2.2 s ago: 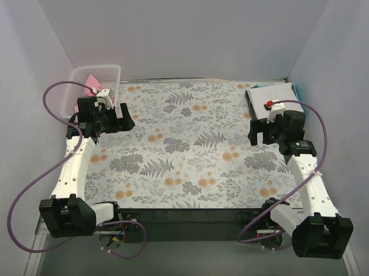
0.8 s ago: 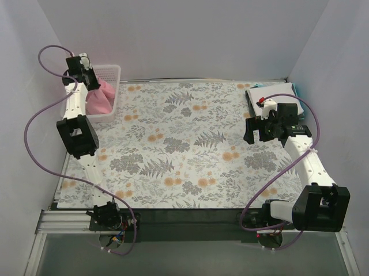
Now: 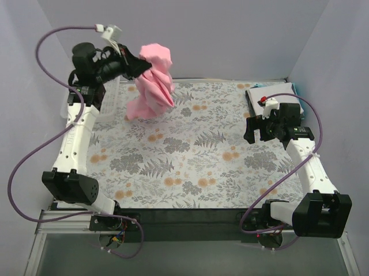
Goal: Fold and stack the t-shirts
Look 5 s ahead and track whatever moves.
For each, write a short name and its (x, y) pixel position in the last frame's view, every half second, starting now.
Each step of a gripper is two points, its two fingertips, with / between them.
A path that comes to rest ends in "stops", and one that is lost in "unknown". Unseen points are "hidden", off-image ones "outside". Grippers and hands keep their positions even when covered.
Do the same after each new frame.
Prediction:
pink t-shirt: (153, 86) (168, 130) (167, 140) (175, 149) (195, 172) (197, 174) (195, 165) (193, 157) (196, 141) (196, 133) (193, 136)
robot's left gripper: (149, 63)/(151, 63) (157, 124)/(163, 127) (151, 128)/(162, 135) (165, 128)/(172, 131) (205, 161)/(208, 169) (172, 131)/(180, 144) (168, 148)/(173, 156) (155, 123)/(156, 124) (138, 101)/(140, 102) (136, 120)/(138, 120) (125, 107)/(134, 106)
robot's right gripper: (245, 136)/(264, 131) (242, 137)/(261, 131) (235, 136)/(248, 133) (237, 134)/(248, 132) (251, 127)/(262, 127) (229, 143)/(239, 139) (223, 159)/(229, 155) (233, 149)/(233, 149) (254, 127)/(254, 127) (252, 122)/(253, 122) (247, 120)/(248, 120)

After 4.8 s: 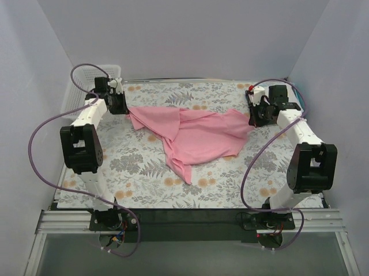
pink t-shirt: (193, 135) (194, 137) (195, 137) (197, 135) (191, 118) (190, 118) (203, 138) (190, 156) (186, 147) (183, 138) (183, 138)
robot's left gripper: (127, 113)/(129, 113) (153, 114)/(162, 117) (165, 133)/(171, 139) (163, 124)/(164, 125) (130, 80)/(132, 80) (100, 90)/(103, 91) (104, 95)/(107, 95) (126, 108)/(128, 109) (123, 104)/(134, 104) (134, 139)/(142, 144) (133, 156)/(142, 160)
robot's right gripper: (249, 123)/(250, 123) (246, 120)/(247, 119) (245, 121)/(246, 121) (247, 119)/(248, 119) (266, 94)/(268, 94) (306, 84)/(308, 83) (314, 68)/(316, 67) (245, 96)/(246, 95) (233, 89)/(248, 78) (237, 152)/(242, 145) (233, 181)/(235, 172)

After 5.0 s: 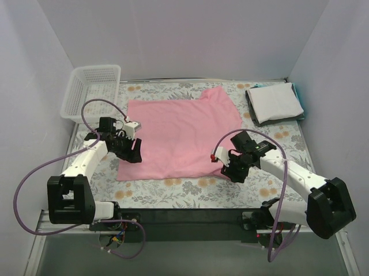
pink t-shirt: (183, 138) (183, 138) (180, 136) (178, 131) (178, 129) (178, 129) (178, 129) (178, 129) (182, 135) (187, 146) (189, 148)
robot's left gripper: (133, 156)/(142, 160) (129, 165)/(138, 168) (129, 164)/(134, 166) (129, 160)/(136, 162) (143, 135)/(150, 139) (184, 139)/(190, 146) (193, 146)/(198, 154) (196, 148)/(197, 150) (206, 156)/(206, 159) (200, 191)/(200, 200) (189, 171)/(191, 180)
robot's right gripper: (233, 181)/(235, 172) (235, 178)/(235, 176) (229, 158)/(229, 157) (218, 133)/(220, 127) (221, 131)/(223, 126) (224, 139)/(228, 136) (221, 142)/(225, 140) (221, 141)/(222, 141) (233, 148)/(234, 148) (250, 181)/(253, 172) (238, 158)/(241, 155)

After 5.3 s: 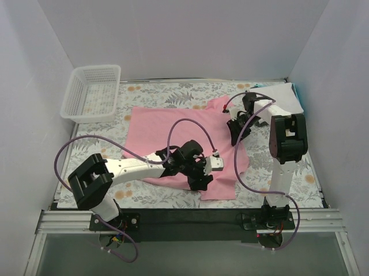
robot's left gripper: (206, 180)/(207, 190) (227, 186)/(229, 195) (236, 201)/(237, 209) (199, 173)/(202, 184) (122, 157)/(130, 160) (121, 170)/(129, 174) (127, 168)/(133, 171) (125, 180)/(126, 181) (117, 182)/(124, 185) (124, 132)/(130, 133) (133, 126)/(138, 127)
robot's right gripper: (232, 145)/(235, 144) (230, 139)/(232, 138) (229, 139)/(233, 137) (228, 137)/(232, 135) (232, 130)/(237, 126) (231, 139)/(236, 136) (232, 144)/(237, 141) (233, 145)/(238, 142) (235, 143)/(241, 138) (229, 117)/(232, 115) (230, 121)/(232, 120)

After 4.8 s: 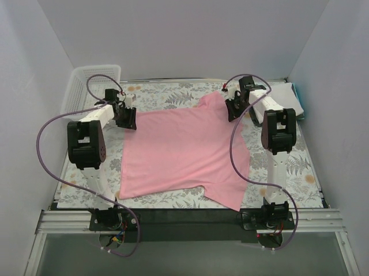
robot's left gripper: (131, 128)/(137, 129) (135, 117)/(140, 118) (132, 96)/(143, 97) (130, 102)/(142, 103) (130, 105)/(141, 105) (135, 104)/(136, 104) (134, 102)/(136, 102) (127, 103)/(129, 103) (125, 119)/(127, 120) (126, 132)/(129, 133) (123, 120)/(130, 122)
robot's right gripper: (229, 121)/(231, 120) (232, 121)/(235, 120) (229, 91)/(236, 88) (226, 104)/(234, 101) (227, 104)/(232, 103) (230, 104)/(231, 104) (232, 98)/(233, 98) (234, 97)/(235, 97) (235, 110)/(236, 109) (234, 129)/(236, 128) (233, 113)/(239, 110)

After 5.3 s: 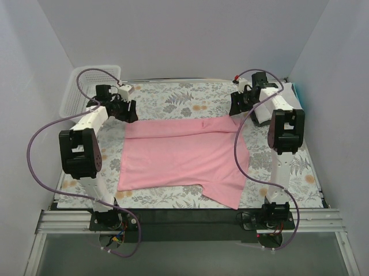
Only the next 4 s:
robot's left gripper: (130, 116)/(138, 119) (180, 115)/(186, 118) (198, 119)/(204, 121) (206, 120)/(208, 121) (205, 126)/(206, 127) (206, 127)/(207, 127) (205, 134)/(206, 135) (204, 137)/(206, 138) (170, 121)/(175, 122)
robot's right gripper: (230, 115)/(236, 112) (228, 116)/(232, 115) (227, 117)/(230, 116) (227, 116)/(227, 116) (230, 117)/(231, 117) (232, 124)/(233, 124) (233, 132)/(234, 132) (234, 136)/(235, 136) (236, 123)/(239, 121)

